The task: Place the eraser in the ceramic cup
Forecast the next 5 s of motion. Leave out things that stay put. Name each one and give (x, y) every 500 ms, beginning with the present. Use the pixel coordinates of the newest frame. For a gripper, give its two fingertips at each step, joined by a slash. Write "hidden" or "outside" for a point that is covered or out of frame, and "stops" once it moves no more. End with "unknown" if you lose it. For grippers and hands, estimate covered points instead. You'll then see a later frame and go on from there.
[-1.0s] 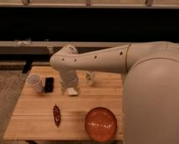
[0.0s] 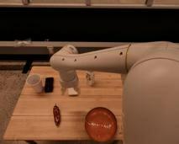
white ceramic cup: (35, 83) (35, 83) (35, 83) (35, 83) (35, 83) (35, 83) (35, 83) (34, 83) (34, 83) (32, 83) (31, 83)
robot's right gripper: (63, 95)/(81, 93) (63, 95)/(81, 93) (63, 95)/(81, 93) (61, 93)/(78, 91) (52, 88)/(68, 85) (48, 85)/(63, 81) (45, 84)/(59, 81) (44, 84)/(58, 81) (43, 85)/(57, 82) (42, 86)/(56, 83) (43, 87)/(54, 84)

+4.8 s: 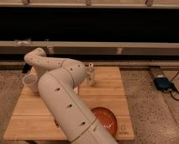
black eraser: hidden hidden hidden (49, 77) (43, 75) (34, 76) (28, 76) (28, 76) (28, 76) (29, 77) (29, 78)
robot's right gripper: (42, 87)/(55, 83) (47, 86)/(52, 85) (51, 83)/(52, 83) (50, 77)/(51, 77) (42, 73)/(43, 73) (33, 75)/(34, 75) (26, 75)/(28, 75) (25, 75)/(26, 75) (20, 76)/(33, 72) (16, 76)/(36, 71) (17, 76)/(37, 70)

